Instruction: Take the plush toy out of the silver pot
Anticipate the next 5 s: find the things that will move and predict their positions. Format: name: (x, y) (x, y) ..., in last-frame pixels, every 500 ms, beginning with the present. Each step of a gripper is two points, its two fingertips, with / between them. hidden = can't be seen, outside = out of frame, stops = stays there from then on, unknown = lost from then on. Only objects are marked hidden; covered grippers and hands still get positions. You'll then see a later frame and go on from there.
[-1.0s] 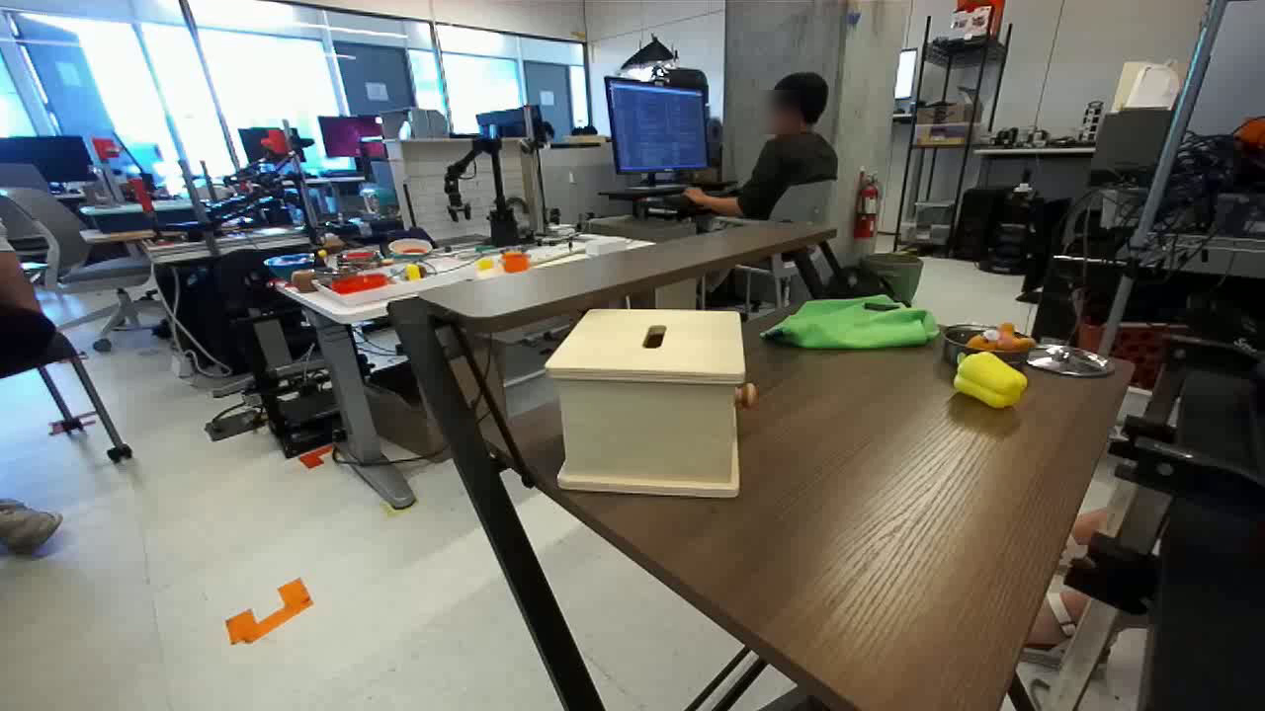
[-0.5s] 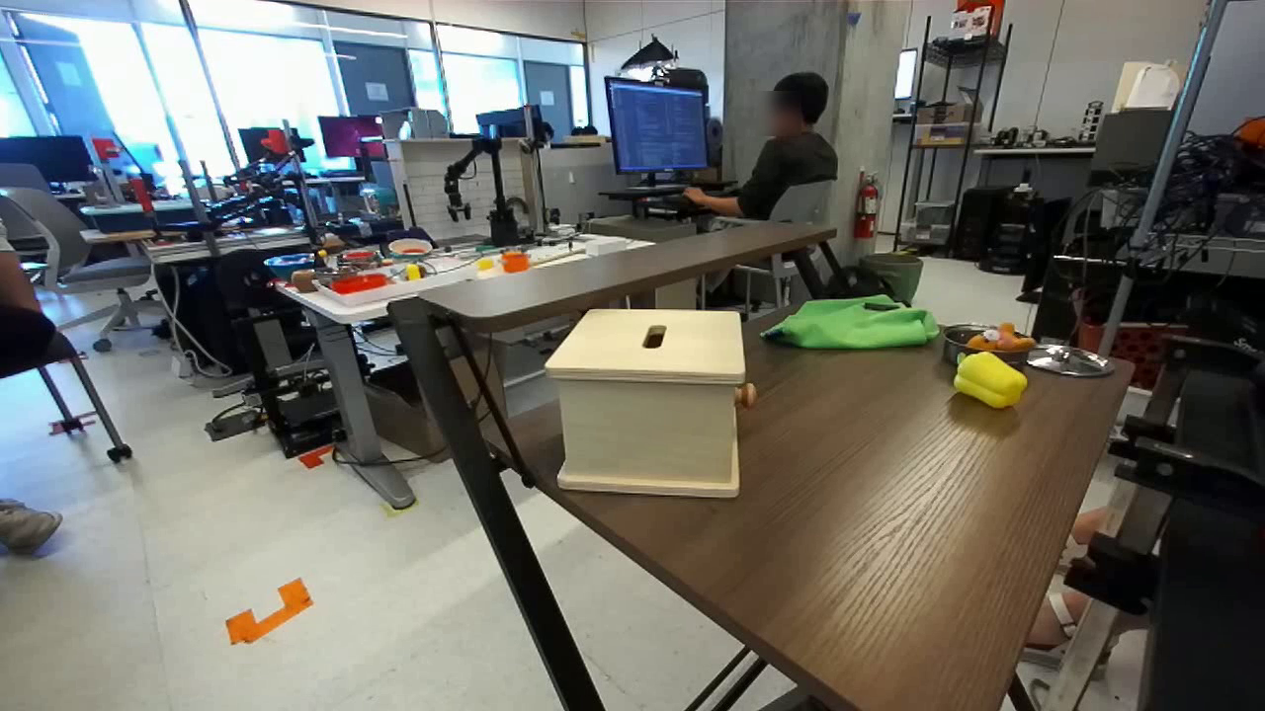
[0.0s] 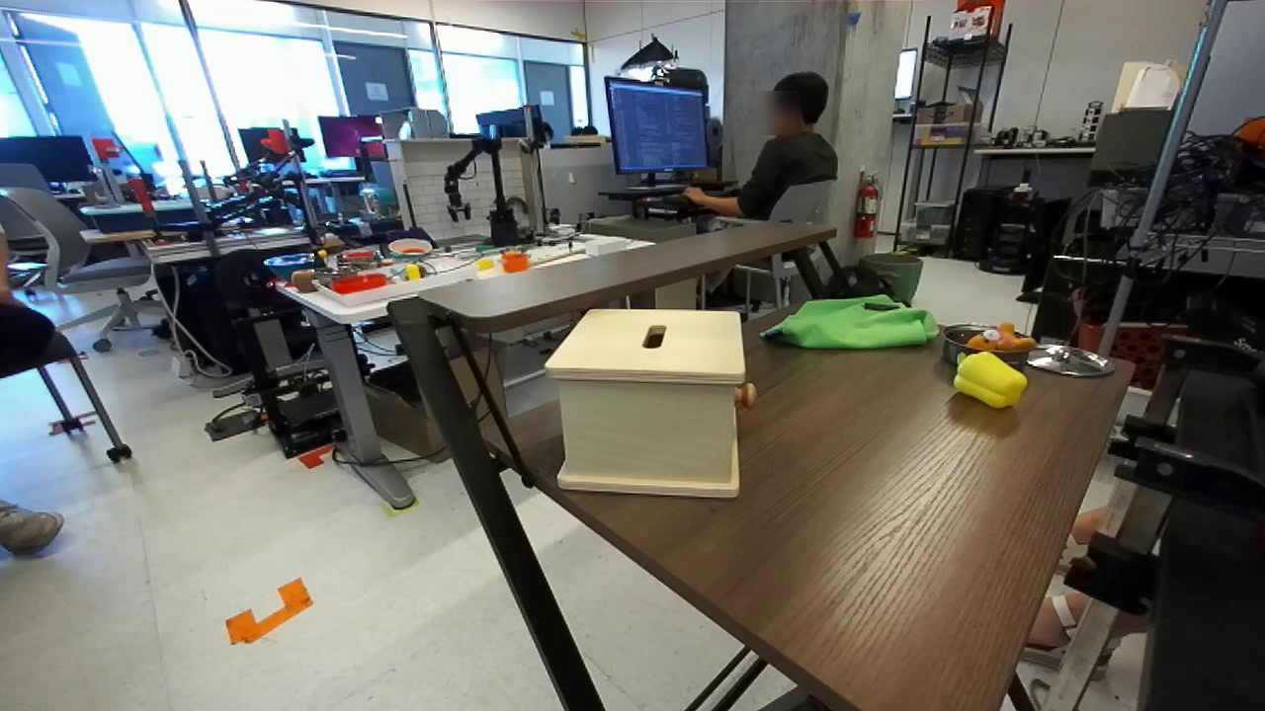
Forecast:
orange-brown plush toy: (1000, 344) (1000, 344) (1000, 344) (1000, 344) (1000, 344) (1000, 344) (1000, 344) (1000, 344) (992, 331) (972, 299) (952, 268)
gripper: outside outside (1149, 54)/(1088, 51) (1133, 190)/(1068, 196) (1126, 264)/(1056, 273) (1092, 292)/(1024, 304) (1046, 303)/(981, 316) (1025, 318)/(965, 332) (1005, 335)/(980, 341) (993, 335)/(988, 336) (963, 275)/(958, 276)

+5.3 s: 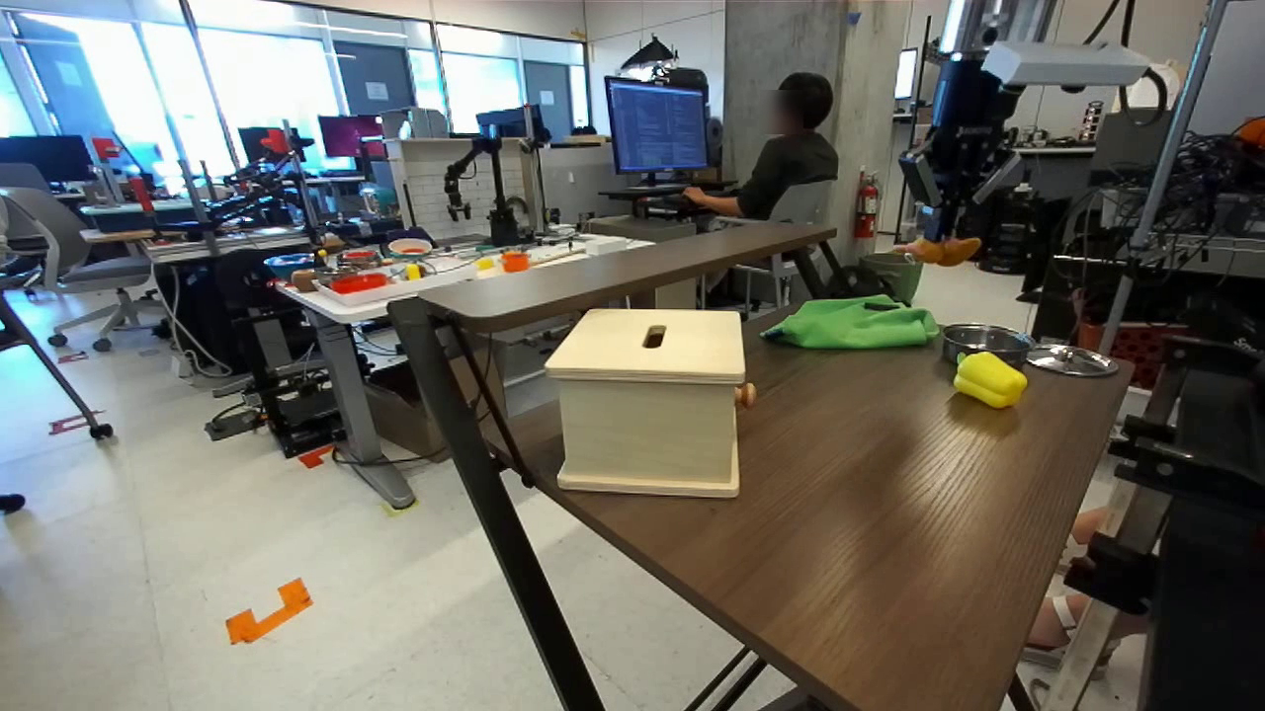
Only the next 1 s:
orange-brown plush toy: (941, 251) (922, 295) (903, 340)
gripper: (939, 238)/(934, 239) (913, 261)/(909, 261) (900, 329)/(896, 330)

